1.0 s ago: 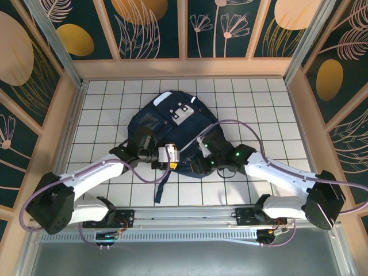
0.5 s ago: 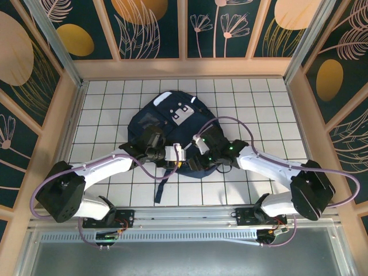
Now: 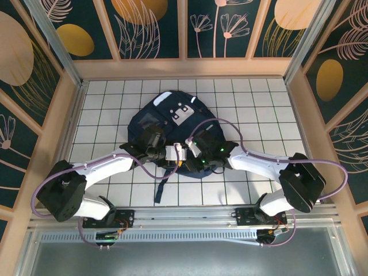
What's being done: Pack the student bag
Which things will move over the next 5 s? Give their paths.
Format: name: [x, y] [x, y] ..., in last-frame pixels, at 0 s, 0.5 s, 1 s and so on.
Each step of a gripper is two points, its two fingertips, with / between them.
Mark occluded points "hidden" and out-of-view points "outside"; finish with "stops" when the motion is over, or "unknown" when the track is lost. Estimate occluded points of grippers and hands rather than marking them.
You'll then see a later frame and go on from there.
navy backpack: [177, 134] [177, 135] [177, 136] [176, 136] [176, 137] [176, 140] [175, 141] [173, 141] [169, 142] [168, 145] [168, 144]
robot's left gripper: [181, 150]/[181, 161] [182, 150]/[182, 162] [184, 155]/[184, 155] [183, 155]/[183, 156] [176, 155]/[176, 155] [170, 147]/[169, 161] [184, 152]/[185, 161] [179, 156]/[179, 157] [166, 155]/[166, 156] [171, 153]/[171, 168] [178, 162]/[178, 162]
robot's right gripper: [189, 165]/[193, 163] [189, 159]/[190, 159] [194, 157]/[194, 157] [208, 148]/[208, 148] [210, 149]/[211, 149] [201, 158]/[201, 158] [196, 160]/[197, 160] [204, 156]/[204, 156] [203, 150]/[203, 150] [191, 165]/[191, 165] [193, 163]/[193, 163]

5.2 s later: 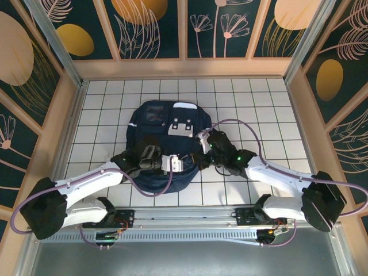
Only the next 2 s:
robot's left gripper: [178, 162]/[178, 162] [176, 160]/[176, 161] [160, 124]/[174, 144] [99, 125]/[121, 125] [101, 130]/[122, 129]
robot's right gripper: [194, 156]/[194, 156] [192, 151]/[192, 151] [223, 120]/[244, 121] [251, 122]/[273, 126] [248, 128]/[268, 131]

